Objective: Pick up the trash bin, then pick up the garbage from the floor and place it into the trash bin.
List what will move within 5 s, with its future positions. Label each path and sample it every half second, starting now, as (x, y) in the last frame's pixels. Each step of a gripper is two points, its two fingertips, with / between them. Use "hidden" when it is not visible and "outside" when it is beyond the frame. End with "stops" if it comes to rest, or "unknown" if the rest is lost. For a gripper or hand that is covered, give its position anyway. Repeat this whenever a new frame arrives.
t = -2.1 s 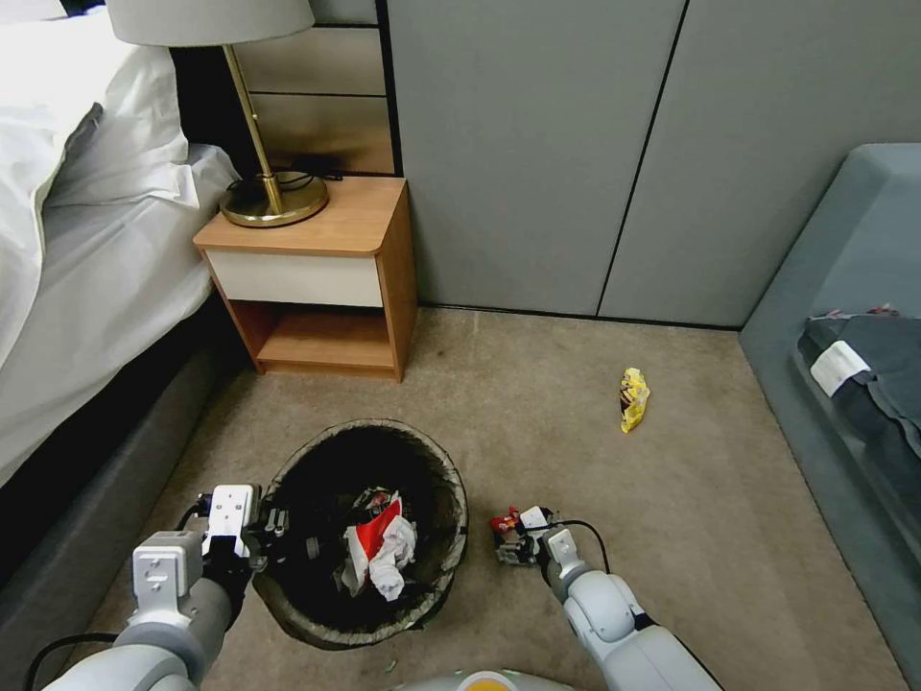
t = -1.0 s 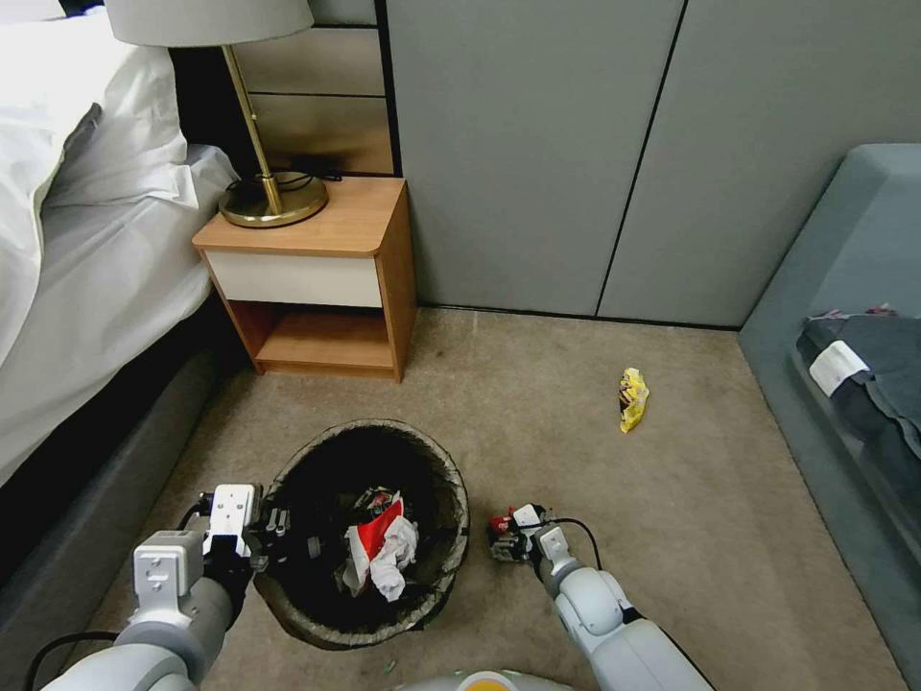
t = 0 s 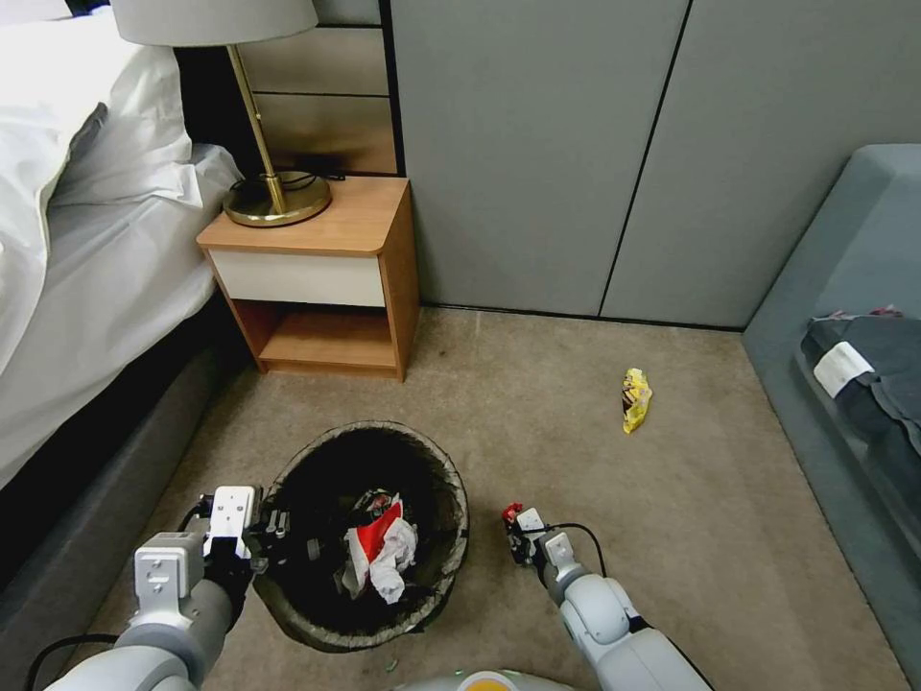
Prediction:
small red wrapper: (515, 520) (519, 519) (533, 475) (538, 392) (448, 414) (391, 469) (383, 491) (403, 554) (404, 559) (404, 554) (404, 547)
robot's right gripper: (517, 518)/(509, 523) (514, 521)/(514, 521) (531, 463)/(530, 463) (536, 378)/(535, 378) (437, 415)/(437, 415) (382, 471)/(382, 471) (388, 476)/(365, 505) (415, 450)/(360, 518) (446, 414)/(382, 480) (589, 341)/(513, 368) (739, 354)/(652, 360)

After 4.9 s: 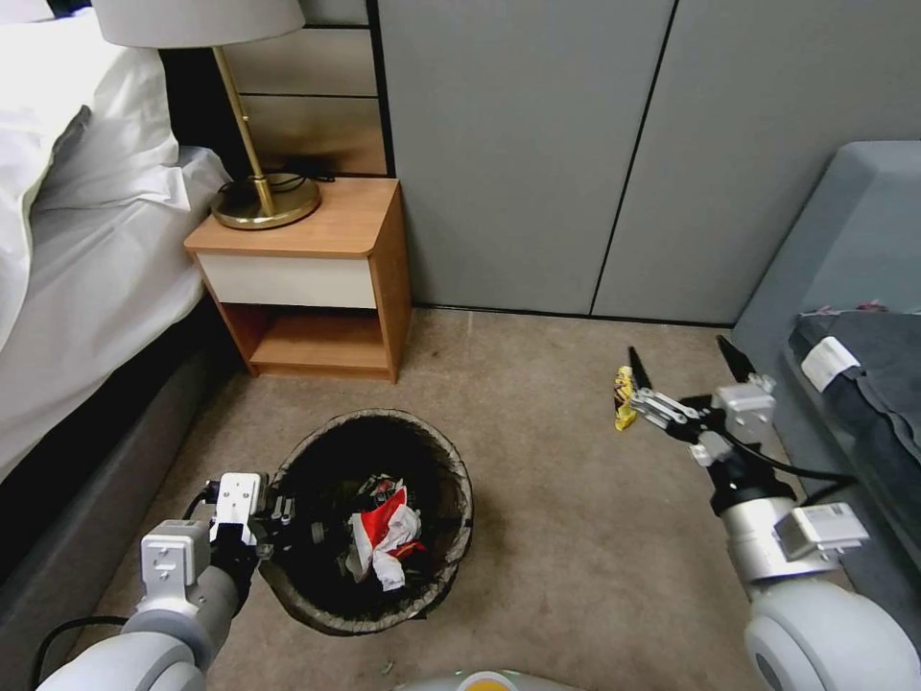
yellow snack wrapper: (626, 397) (602, 390) (578, 383) (574, 394) (578, 415) (587, 462) (590, 472) stops
crushed red and white paper cup: hidden hidden hidden hidden (248, 606) (230, 664) (226, 675) stops
robot's right gripper: (728, 344)/(640, 353) (750, 374)/(663, 375) (732, 376)/(648, 377) (724, 384)/(642, 381) (715, 388)/(634, 385) (710, 388)/(630, 385) (687, 407)/(614, 405) (649, 455)/(590, 455) (625, 472)/(573, 466) (611, 471)/(562, 464) (612, 481)/(564, 474)

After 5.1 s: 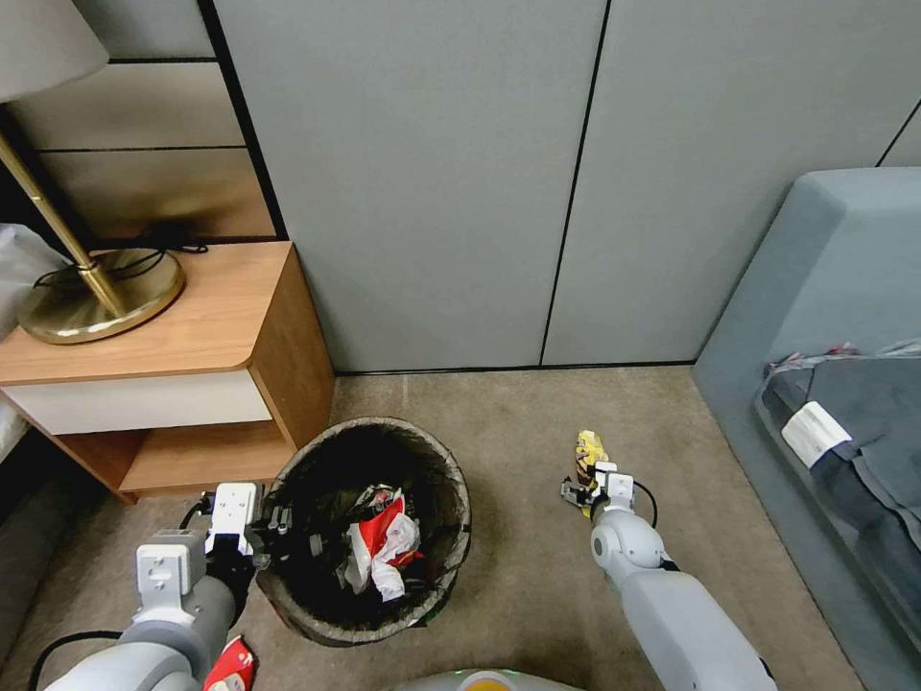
yellow snack wrapper: (590, 472) (590, 472) (593, 471) (606, 445) (619, 354) (479, 369) (441, 403) (403, 437) (374, 468) (381, 483) (389, 498)
robot's right gripper: (615, 484)/(568, 477) (611, 486)/(576, 480) (597, 484)/(591, 482) (601, 466)/(601, 466) (621, 367)/(620, 367) (494, 378)/(494, 378) (395, 453)/(395, 453) (387, 483)/(387, 483) (407, 474)/(378, 505) (431, 457)/(373, 516) (469, 420)/(404, 470)

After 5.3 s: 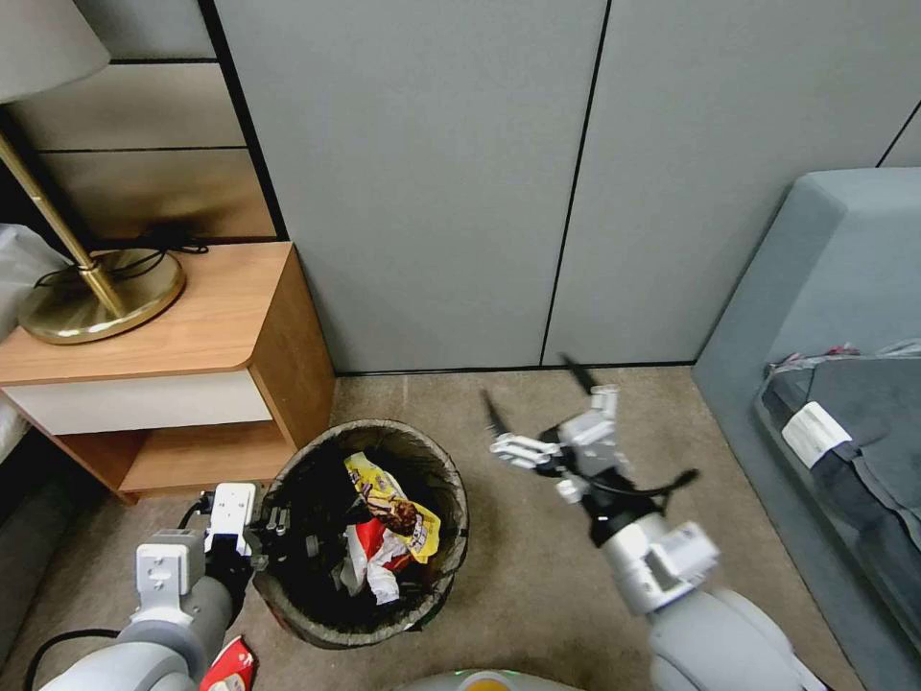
crushed red and white paper cup: (226, 675) (226, 675) (226, 675) (237, 664) (260, 647) (299, 618) (343, 586) (388, 573) (434, 560) (476, 550) (504, 552)
robot's right gripper: (565, 357)/(488, 393) (717, 393)/(629, 404) (753, 428)/(661, 430) (744, 434)/(655, 434) (728, 444)/(641, 443) (723, 446)/(638, 445) (719, 448)/(634, 447) (713, 449)/(629, 448) (709, 448)/(626, 449) (702, 449)/(620, 451) (695, 450)/(614, 453)

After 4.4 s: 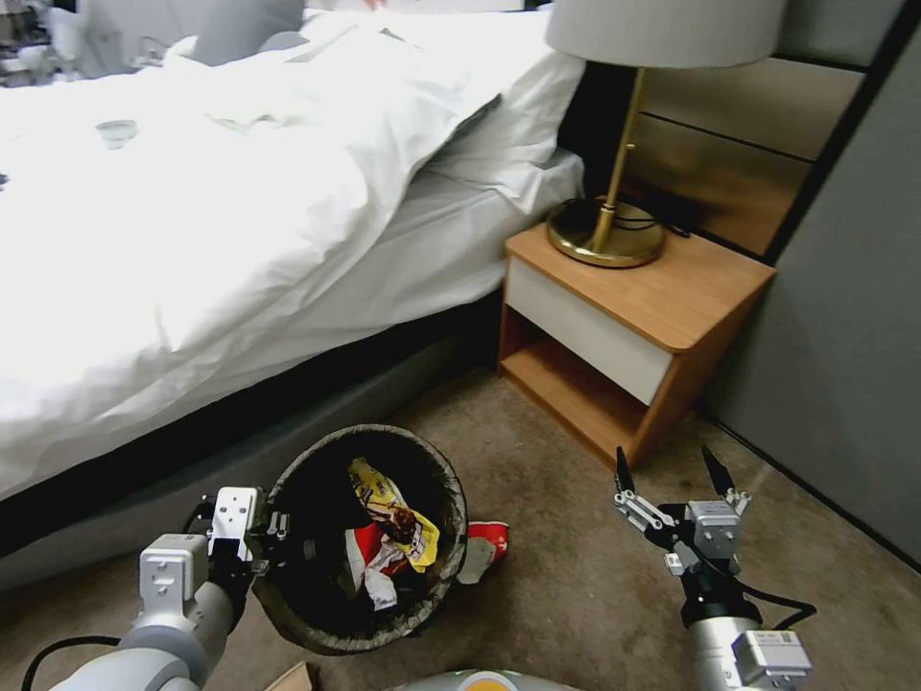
crushed red and white paper cup: (471, 550) (499, 552) (527, 554) (532, 554) (532, 554) (532, 554) (532, 554) (530, 554) stops
robot's right gripper: (704, 449)/(621, 450) (697, 450)/(615, 452) (676, 444)/(600, 456) (610, 448)/(553, 481) (584, 499)/(540, 541) (582, 539)/(542, 582) (581, 537)/(542, 574) (588, 522)/(550, 555) (582, 518)/(545, 552) (571, 525)/(535, 562) (564, 523)/(528, 561)

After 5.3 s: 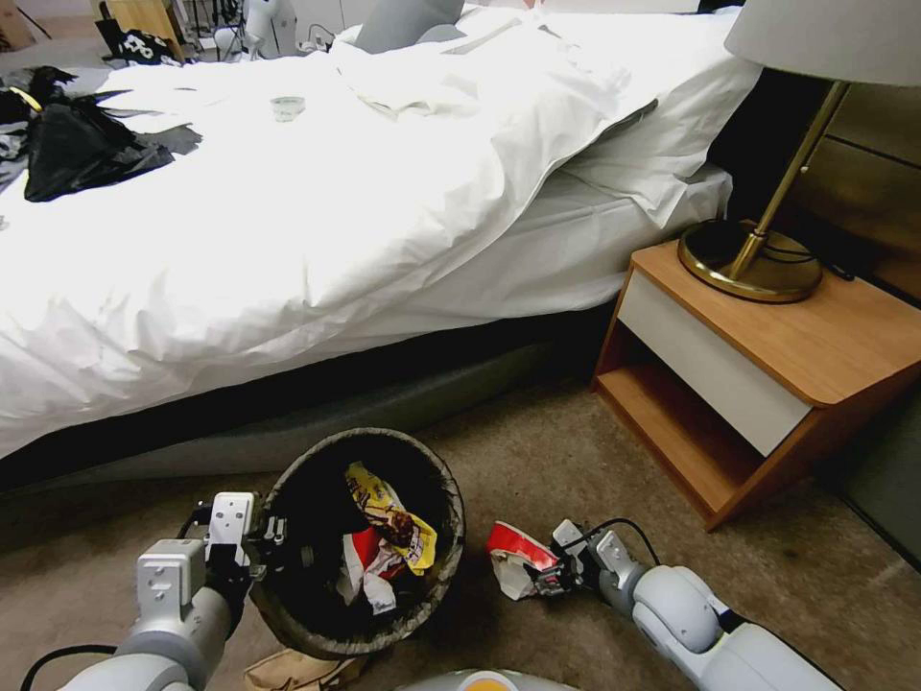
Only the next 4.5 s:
crushed red and white paper cup: (527, 559) (525, 559) (525, 559) (524, 559) (521, 557) (527, 539) (540, 474) (514, 434) (460, 433) (405, 432)
robot's right gripper: (561, 527)/(525, 566) (551, 529)/(515, 569) (549, 534)/(513, 573) (539, 541)/(509, 572) (523, 552)/(514, 562) (520, 556)/(520, 556) (536, 483)/(536, 484) (534, 374)/(534, 374) (454, 352)/(454, 353) (399, 433)/(398, 433)

